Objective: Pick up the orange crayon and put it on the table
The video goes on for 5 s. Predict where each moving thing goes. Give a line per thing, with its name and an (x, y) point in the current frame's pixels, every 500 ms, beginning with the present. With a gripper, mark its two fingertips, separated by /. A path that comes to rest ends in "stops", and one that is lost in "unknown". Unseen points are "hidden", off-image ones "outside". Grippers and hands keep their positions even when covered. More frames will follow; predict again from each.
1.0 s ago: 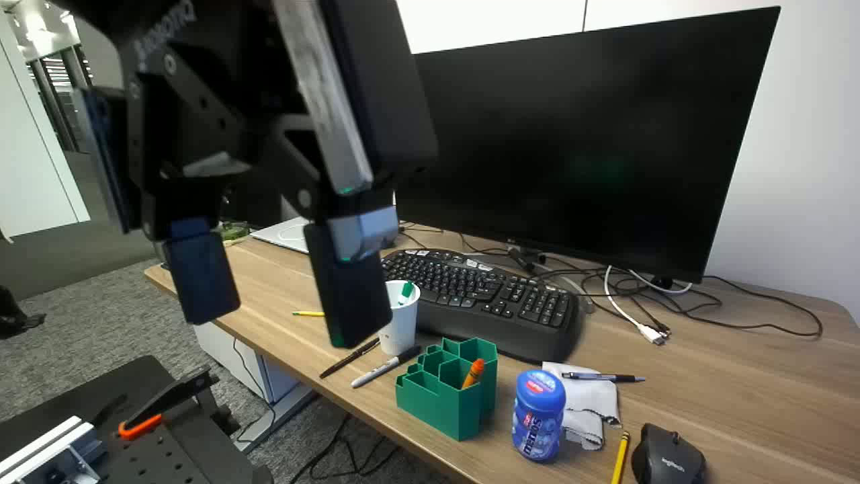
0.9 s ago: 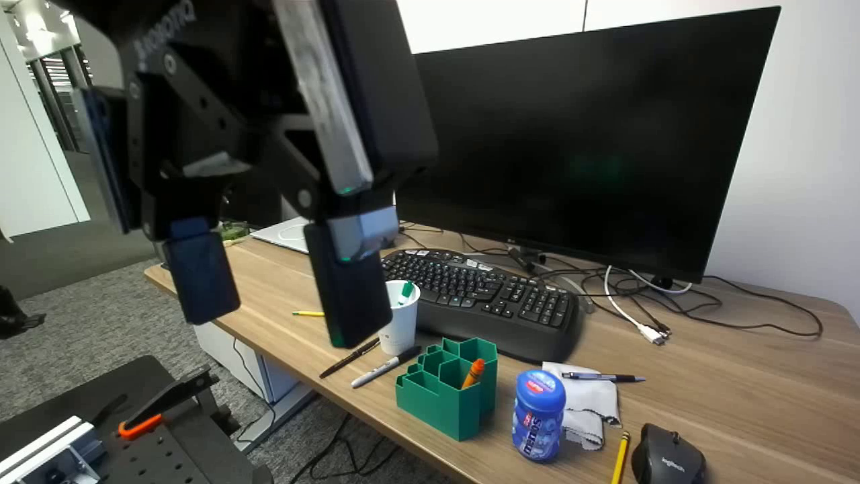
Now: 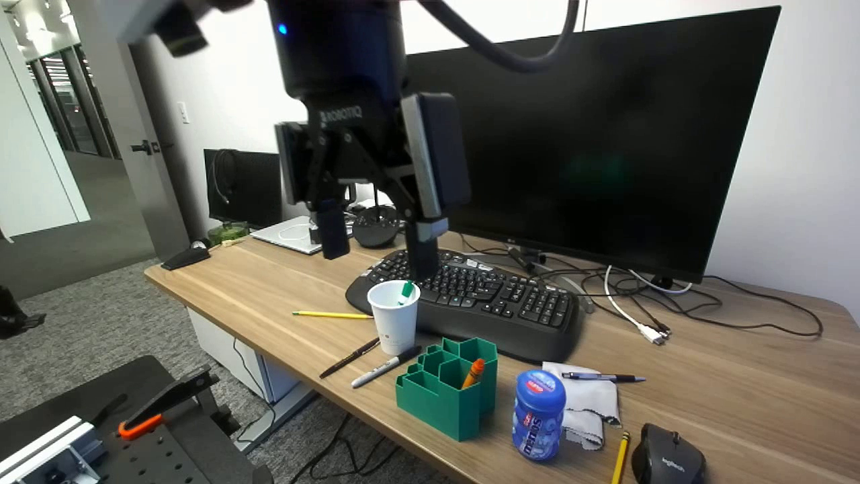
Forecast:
orange crayon: (465, 393) (465, 393) (465, 393) (465, 393) (465, 393) (465, 391) (467, 385) (469, 351) (516, 329) (624, 383) (595, 435)
green pen holder: (450, 389) (450, 389) (450, 389) (450, 389) (450, 389) (452, 392) (457, 402) stops
gripper: (424, 276)/(340, 259) (500, 324)/(431, 299) (480, 354)/(429, 326) (489, 361)/(444, 333) (498, 370)/(458, 342) (491, 375)/(476, 364) (486, 371)/(478, 365) (488, 330)/(480, 325) (534, 278)/(524, 273) (662, 351)/(649, 344) (619, 410)/(610, 402)

